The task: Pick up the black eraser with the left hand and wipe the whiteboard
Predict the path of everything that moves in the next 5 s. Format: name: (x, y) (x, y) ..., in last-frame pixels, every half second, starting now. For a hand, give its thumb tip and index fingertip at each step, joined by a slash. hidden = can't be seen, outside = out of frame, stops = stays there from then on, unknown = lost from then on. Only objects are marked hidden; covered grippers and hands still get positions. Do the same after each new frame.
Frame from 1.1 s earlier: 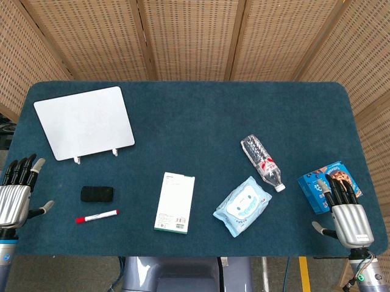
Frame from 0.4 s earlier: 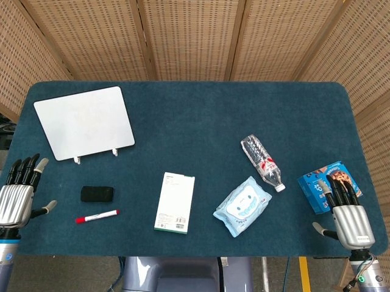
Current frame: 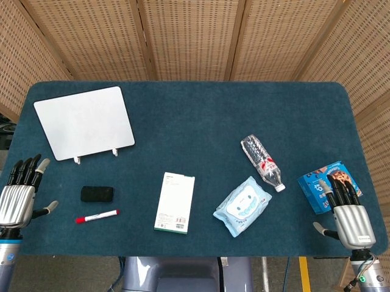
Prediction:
black eraser: (97, 194) (97, 194) (97, 194) (97, 194) (97, 194) (97, 194) (97, 194) (98, 192) (96, 182) (86, 158) (84, 136)
left robot hand: (57, 202)/(49, 159) (64, 201)/(60, 164) (70, 204)/(71, 172) (82, 205)/(84, 178) (93, 203)/(96, 177) (96, 205)/(100, 180) (97, 204)/(101, 182) (99, 201)/(104, 183) (97, 192)/(101, 173) (87, 168)/(90, 149) (82, 146)/(86, 127)
right robot hand: (314, 223)/(320, 180) (314, 223)/(321, 181) (313, 223)/(320, 180) (313, 223)/(318, 180) (313, 223)/(320, 180) (315, 222)/(322, 179) (317, 221)/(326, 178) (317, 221)/(327, 178) (316, 221)/(325, 179) (316, 221)/(326, 178) (317, 218)/(327, 175)

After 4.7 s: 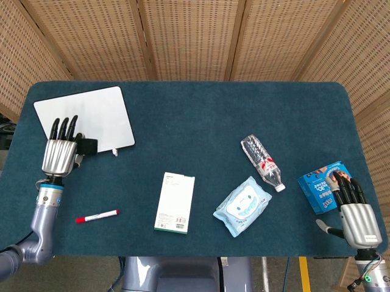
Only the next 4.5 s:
black eraser: (81, 146) (87, 129) (88, 124) (93, 126) (92, 128) (90, 128) (89, 133) stops
left robot hand: (82, 156)/(83, 137) (83, 139)/(88, 120) (85, 134)/(93, 116) (89, 135)/(98, 118) (88, 137)/(98, 120) (86, 137)/(97, 119) (84, 139)/(94, 120) (82, 139)/(91, 118) (84, 137)/(96, 108) (93, 146)/(99, 110)
right robot hand: (316, 220)/(326, 178) (318, 217)/(328, 174) (319, 217)/(329, 174) (320, 215)/(331, 173) stops

